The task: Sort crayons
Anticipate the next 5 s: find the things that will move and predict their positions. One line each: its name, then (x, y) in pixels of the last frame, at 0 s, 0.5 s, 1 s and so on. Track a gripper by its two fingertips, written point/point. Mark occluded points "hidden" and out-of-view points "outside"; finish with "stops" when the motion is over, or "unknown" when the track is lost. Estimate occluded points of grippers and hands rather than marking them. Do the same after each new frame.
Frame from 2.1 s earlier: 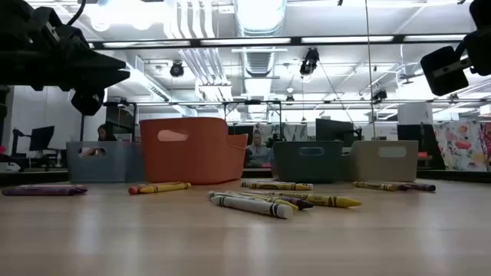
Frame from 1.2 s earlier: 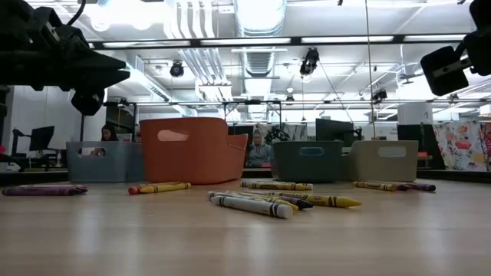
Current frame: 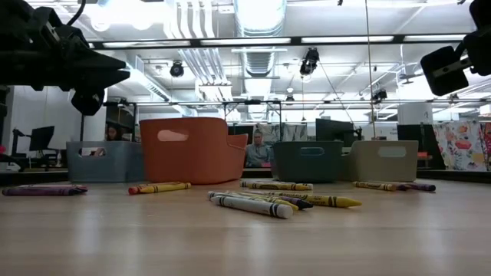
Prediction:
robot's left gripper: (128, 75)/(125, 68) (128, 75)/(125, 68) (128, 75)/(125, 68) (129, 55)/(126, 46) (131, 25)/(128, 17) (154, 36)/(152, 27) (186, 38)/(185, 29) (177, 60)/(178, 54) (185, 47)/(185, 41) (189, 35)/(189, 29) (189, 35)/(189, 29)
robot's right gripper: outside outside outside outside (374, 0)/(373, 4) (341, 34)/(344, 36) (328, 63)/(331, 65) (385, 117)/(389, 119) (389, 152)/(393, 152) (416, 157)/(420, 156) (416, 162)/(417, 159)

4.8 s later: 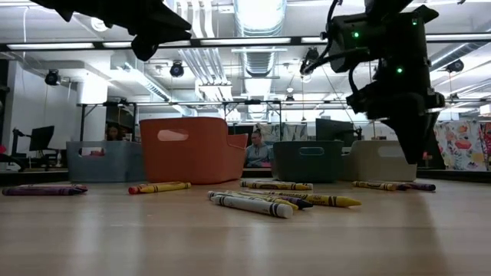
purple crayon: (410, 186) (410, 186) (410, 186) (427, 185) (454, 187) (454, 186) (437, 145) hidden hidden hidden hidden
robot's left gripper: (189, 35)/(189, 29) (189, 35)/(189, 28) (189, 35)/(189, 28) (189, 36)/(189, 29) (189, 35)/(189, 28) (189, 34)/(189, 27) (190, 31)/(190, 24) (191, 28)/(191, 21) (189, 25)/(189, 18) (186, 20)/(185, 12) (186, 20)/(185, 12)
robot's right gripper: (416, 161)/(419, 158) (417, 161)/(420, 158) (412, 166)/(419, 163) (425, 186)/(432, 182) (426, 189)/(431, 185) (428, 189)/(429, 189) (405, 144)/(405, 144) (293, 97)/(293, 97) (285, 137)/(285, 137) (298, 149)/(298, 149) (289, 147)/(290, 146)

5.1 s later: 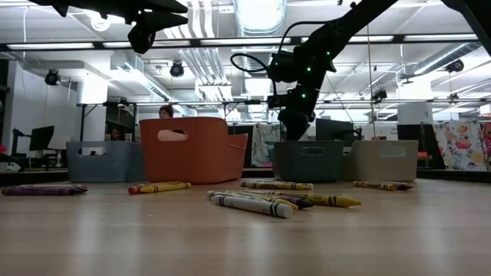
robot's left gripper: (186, 20)/(185, 12) (189, 20)/(189, 11) (185, 40)/(186, 29) (129, 92)/(131, 83) (67, 150)/(66, 146) (67, 172)/(65, 173) (71, 172)/(69, 174) (69, 174)/(67, 175) (63, 179)/(60, 181) (58, 187)/(55, 190) (56, 192)/(55, 193)
robot's right gripper: (289, 147)/(290, 146) (285, 118)/(287, 117) (283, 74)/(284, 75) (290, 59)/(290, 61) stops

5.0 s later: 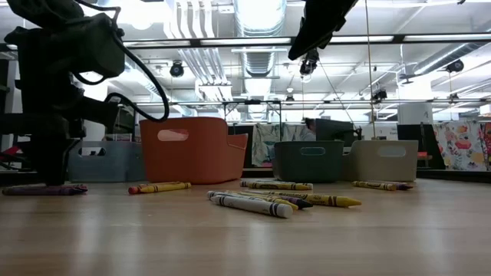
gray crayon: (46, 186) (65, 171) (144, 76) (186, 74) hidden hidden hidden hidden hidden hidden hidden
robot's left gripper: (56, 192)/(55, 193) (75, 169)/(75, 169) (152, 76)/(152, 76) (189, 62)/(189, 62) (204, 120)/(204, 120) (202, 138)/(202, 138) (210, 138)/(210, 138) (212, 139)/(212, 139) (204, 158)/(204, 158) (203, 166)/(203, 166) (202, 161)/(202, 162)
robot's right gripper: (292, 56)/(291, 58) (292, 56)/(291, 58) (321, 73)/(320, 75) (345, 81)/(344, 83) (335, 78)/(334, 80) (333, 78)/(332, 79) (327, 75)/(326, 77) stops

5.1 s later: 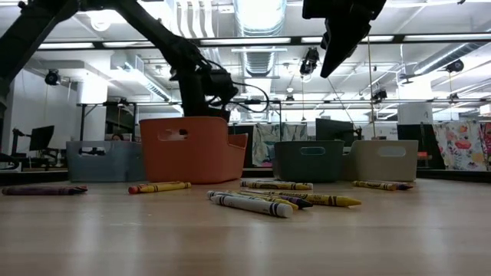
robot's left gripper: (202, 157)/(202, 158) (211, 92)/(211, 90) (220, 13)/(219, 7) (201, 25)/(200, 20) stops
robot's right gripper: (325, 75)/(324, 76) (323, 74)/(323, 76) (335, 74)/(336, 77) (430, 88)/(430, 91) outside outside outside outside outside outside outside

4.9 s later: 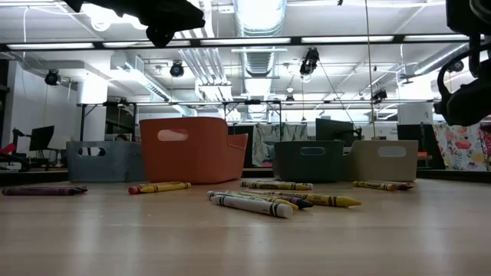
gray crayon: hidden hidden hidden hidden hidden hidden hidden (390, 86) (287, 68) (220, 80) (206, 106)
robot's left gripper: (202, 22)/(201, 17) (202, 22)/(201, 16) (202, 21)/(201, 15) (202, 21)/(201, 15) (202, 21)/(201, 15) (202, 21)/(201, 15) (202, 21)/(201, 15) (202, 21)/(201, 15) (196, 6)/outside outside outside
robot's right gripper: outside outside outside outside outside outside outside (373, 80)/(373, 80) (277, 58)/(277, 58) (217, 72)/(217, 72) (207, 113)/(207, 113)

